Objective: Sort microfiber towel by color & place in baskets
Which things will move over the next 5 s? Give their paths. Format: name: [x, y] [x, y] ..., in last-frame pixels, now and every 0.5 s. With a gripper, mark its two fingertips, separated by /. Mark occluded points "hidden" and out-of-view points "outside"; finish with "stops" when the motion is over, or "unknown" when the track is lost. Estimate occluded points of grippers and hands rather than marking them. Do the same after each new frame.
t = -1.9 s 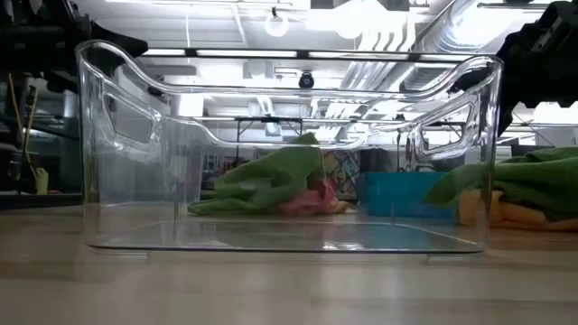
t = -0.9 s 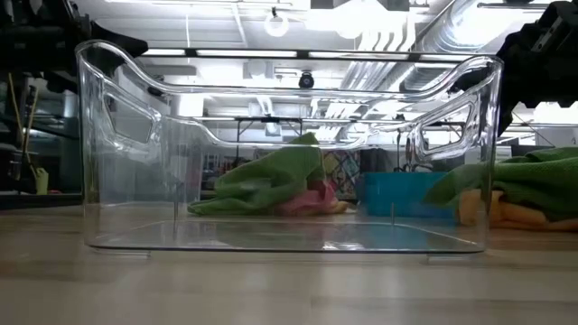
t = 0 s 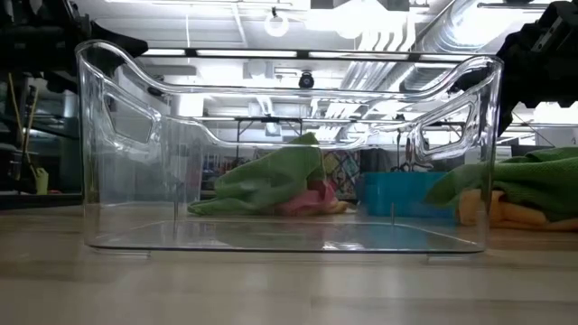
green towel 1: [517, 183] [517, 183] [517, 183] [517, 184] [517, 187] [504, 120] [400, 82] [392, 133] [402, 152] [412, 172] [421, 175]
orange towel 1: [518, 210] [518, 210] [518, 210] [518, 210] [518, 210] [517, 209] [508, 197] [513, 205] stops
robot's right gripper: [453, 82]/[453, 82] [448, 69]/[448, 69] outside outside/[559, 124] outside/[551, 182] [482, 47]/[482, 47] [406, 22]/[406, 22] [371, 75]/[371, 75] [426, 100]/[426, 100] [462, 137]/[462, 137] [464, 128]/[464, 128]

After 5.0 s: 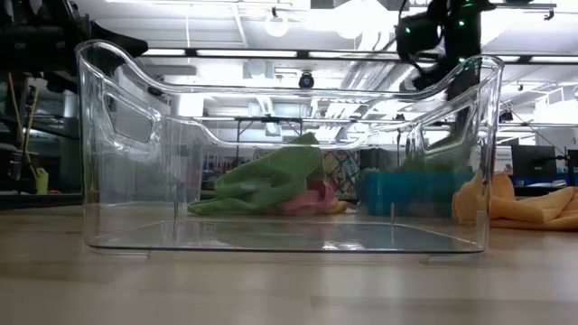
green towel 1: [421, 175] [418, 171] [416, 179] [415, 185] stops
green towel 2: [266, 181] [266, 181] [266, 181] [266, 181] [266, 181] [266, 181] [277, 135] [340, 91] [411, 138] [410, 155] [409, 172]
robot's right gripper: [464, 128]/[464, 128] [433, 127]/[433, 127] [391, 168]/[391, 168] [400, 150]/[404, 152] [340, 63]/[344, 87] [308, 130]/[303, 129] [289, 114]/[289, 114] [375, 53]/[375, 53] [396, 110]/[396, 110] [401, 154]/[401, 154] [440, 172]/[442, 171]

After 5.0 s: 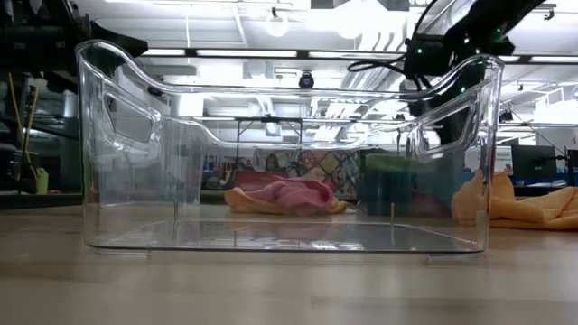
green towel 3: hidden hidden hidden hidden hidden hidden hidden hidden hidden [84, 71] [286, 51]
robot's left gripper: [148, 46]/[148, 46] [148, 46]/[148, 46] [148, 46]/[148, 46] [147, 43]/[147, 43] outside [198, 14]/[196, 1] [51, 84]/[13, 55] outside outside outside outside
robot's right gripper: [440, 172]/[442, 171] [436, 166]/[441, 165] [395, 80]/[402, 97] outside/[329, 13] outside/[331, 12] outside/[333, 21] [350, 8]/[349, 40] [357, 12]/[353, 44] [357, 12]/[353, 44] outside/[349, 30] outside

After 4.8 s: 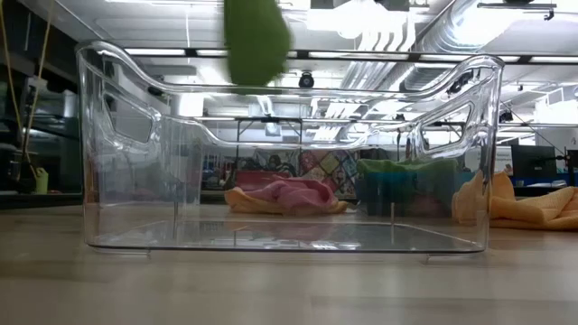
green towel 3: [256, 36] [332, 74] [423, 119] [388, 107] [382, 123] [393, 158] [395, 157] [397, 156] [399, 157] stops
robot's left gripper: outside outside [395, 62]/[395, 62] [358, 52]/[358, 52] [391, 90]/[391, 90] [409, 159]/[409, 158] [374, 132]/[383, 129] [308, 50]/[313, 35] outside outside outside
robot's right gripper: outside outside outside outside outside outside outside/[406, 12] [407, 104]/[408, 105] [401, 182]/[401, 182] [392, 146]/[392, 146] [443, 56]/[448, 70]

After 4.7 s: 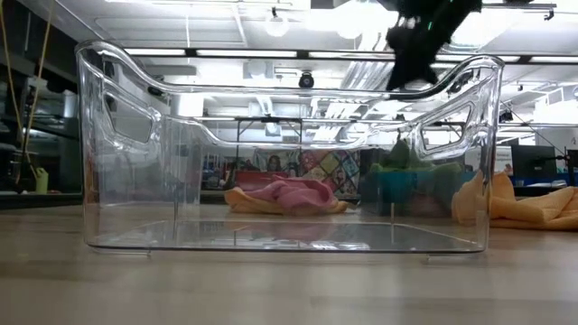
orange towel 1: [513, 205] [514, 205] [515, 206] [507, 181] [420, 77] [360, 61] [350, 132] [336, 187] stops
robot's right gripper: [386, 93]/[386, 93] [494, 73]/[502, 96] [545, 202]/[563, 203] [554, 216]/[561, 213] [390, 24]/[390, 24] outside [314, 49]/[318, 65] outside/[329, 18] outside/[367, 7] [374, 9]/[383, 17] [380, 12]/[389, 20]

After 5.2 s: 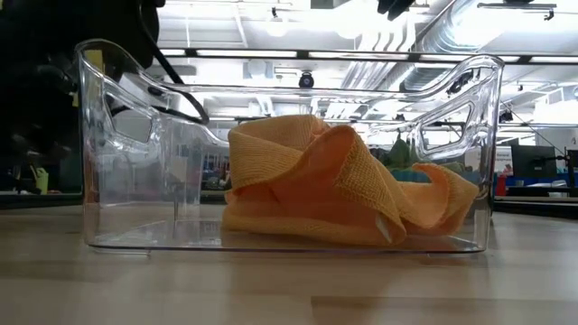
green towel 2: [415, 177] [415, 177] [415, 177] [415, 177] [415, 177] [415, 177] [415, 177] [415, 177] [417, 177] [422, 177] [428, 177]
orange towel 1: [336, 187] [336, 187] [336, 187] [336, 187] [336, 187] [336, 187] [336, 188] [336, 191] [335, 192] [328, 194] [322, 196]
orange towel 2: hidden [43, 99] [53, 73] [156, 47] [398, 20] [388, 48] [300, 77] [290, 83] [303, 86] [304, 100] [306, 114]
pink towel with white tag: hidden [16, 104] [38, 162] [52, 199] stops
blue basket: [422, 194] [422, 194] [422, 194] [422, 194] [422, 194] [422, 194] [422, 194] [422, 194] [423, 194] [428, 194] [434, 195]
clear plastic bin: [289, 158] [289, 158] [289, 158] [289, 158] [289, 158] [289, 158] [289, 158] [289, 158] [288, 158] [281, 160] [275, 162]
robot's left gripper: outside outside outside outside outside outside outside outside outside [282, 107]/[282, 107] [301, 81]/[303, 71]
robot's right gripper: [382, 13]/[390, 20] [381, 15]/[390, 20] [378, 14]/[388, 18] [401, 0]/[413, 5] outside stops

